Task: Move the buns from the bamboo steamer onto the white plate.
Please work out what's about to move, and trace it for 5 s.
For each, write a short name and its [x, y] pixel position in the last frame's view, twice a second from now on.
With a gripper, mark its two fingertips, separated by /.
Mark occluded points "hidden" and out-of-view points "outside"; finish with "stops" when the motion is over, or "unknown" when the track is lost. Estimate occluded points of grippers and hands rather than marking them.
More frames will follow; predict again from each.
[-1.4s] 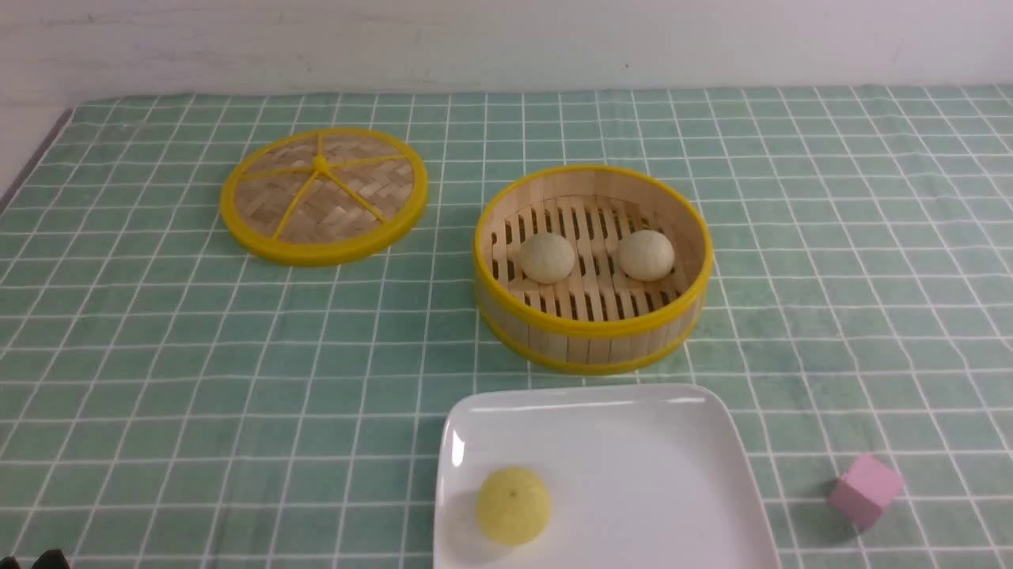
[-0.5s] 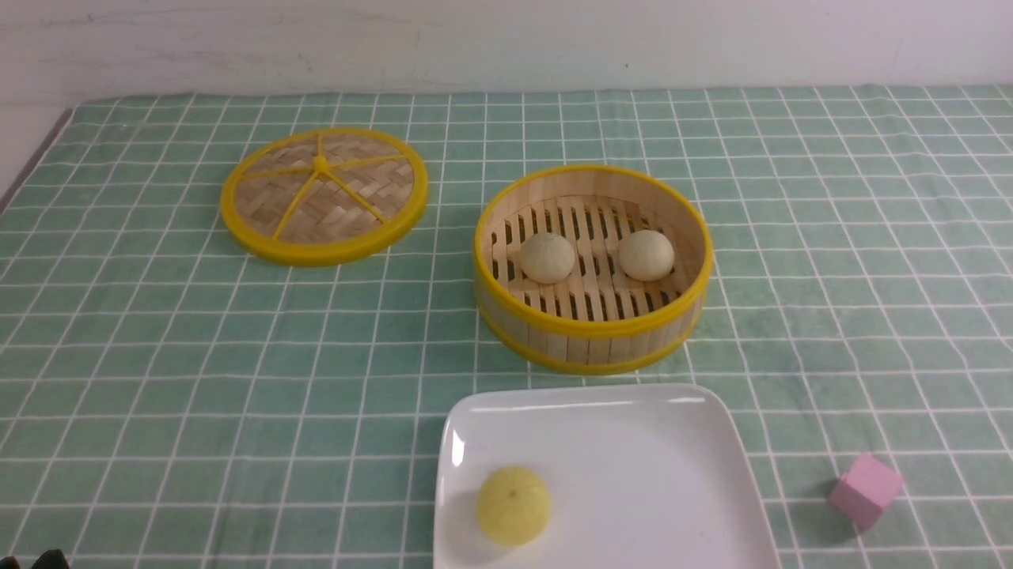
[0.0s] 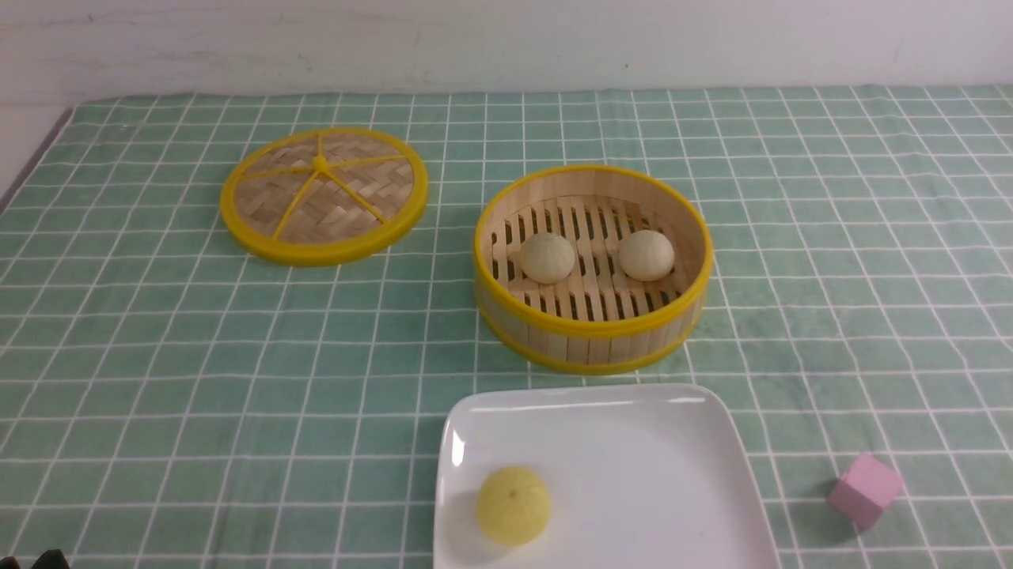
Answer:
beige bun: [646, 254] [646, 254] [646, 254] [646, 254] [646, 254] [646, 254] [648, 257] [664, 292] [702, 375] [712, 450] [699, 465]
robot's left gripper: outside outside/[91, 559] [129, 560]/[131, 534] [48, 452]/[49, 452] outside outside [245, 563]/[273, 546] [245, 563]/[275, 545] [239, 535]/[269, 516] [232, 505]/[261, 490] [233, 498]/[263, 485]
robot's right gripper: outside outside outside outside [884, 524]/[886, 523] [679, 326]/[692, 322] [629, 250]/[663, 233] [649, 241]/[652, 240] [720, 268]/[724, 267] [707, 444]/[712, 442] [659, 473]/[692, 460]

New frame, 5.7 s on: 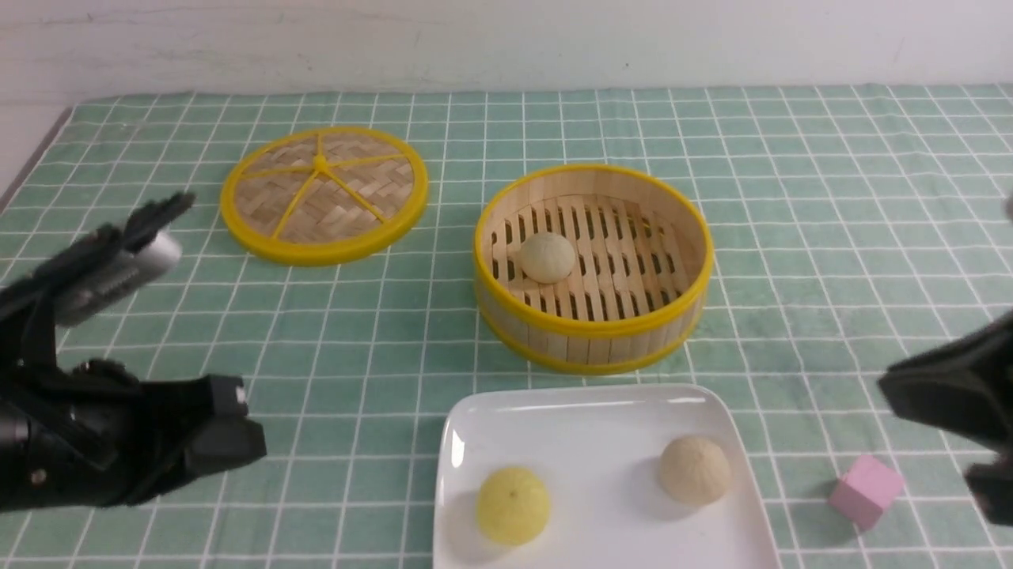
beige bun: [546, 258] [546, 258] [546, 258] [546, 234] [572, 288] [613, 463] [610, 484] [605, 486] stops
robot's left gripper: [256, 453]/[260, 451] [447, 287]/[449, 287] [538, 228]/[576, 230] [545, 240]/[548, 241] [592, 195]/[596, 196] [616, 446]/[621, 448] [590, 434]/[640, 448] [587, 367]/[597, 370] [588, 370]/[588, 370] stops
robot's right gripper: [875, 391]/[885, 379] outside outside outside outside outside outside outside outside outside outside

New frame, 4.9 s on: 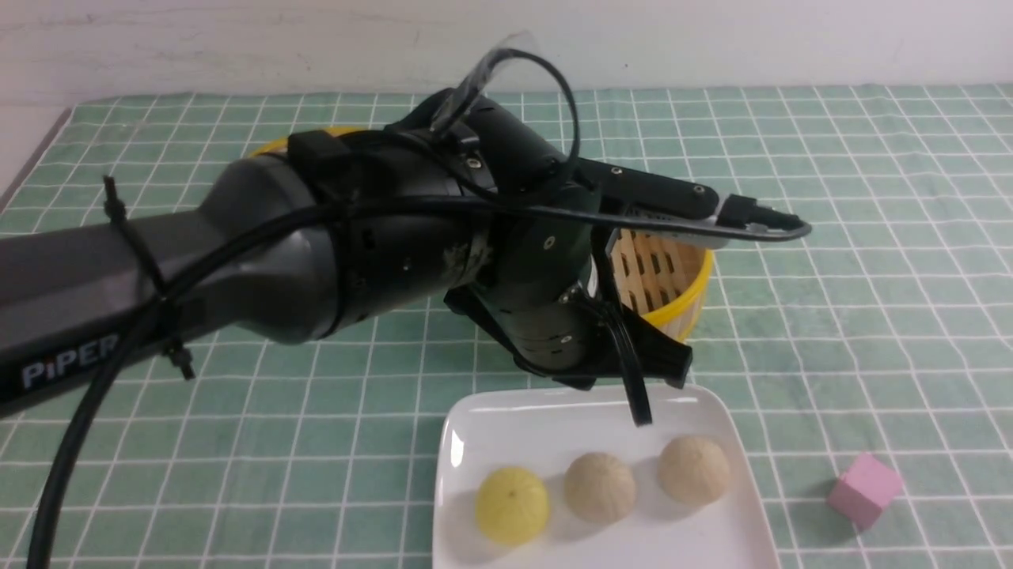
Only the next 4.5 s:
robot's left gripper: [586, 370]/[588, 370] [539, 284]/[540, 285] [196, 164]/[199, 165] [154, 362]/[156, 363] [280, 468]/[283, 469] [183, 470]/[188, 472] [50, 539]/[59, 539] outside stops

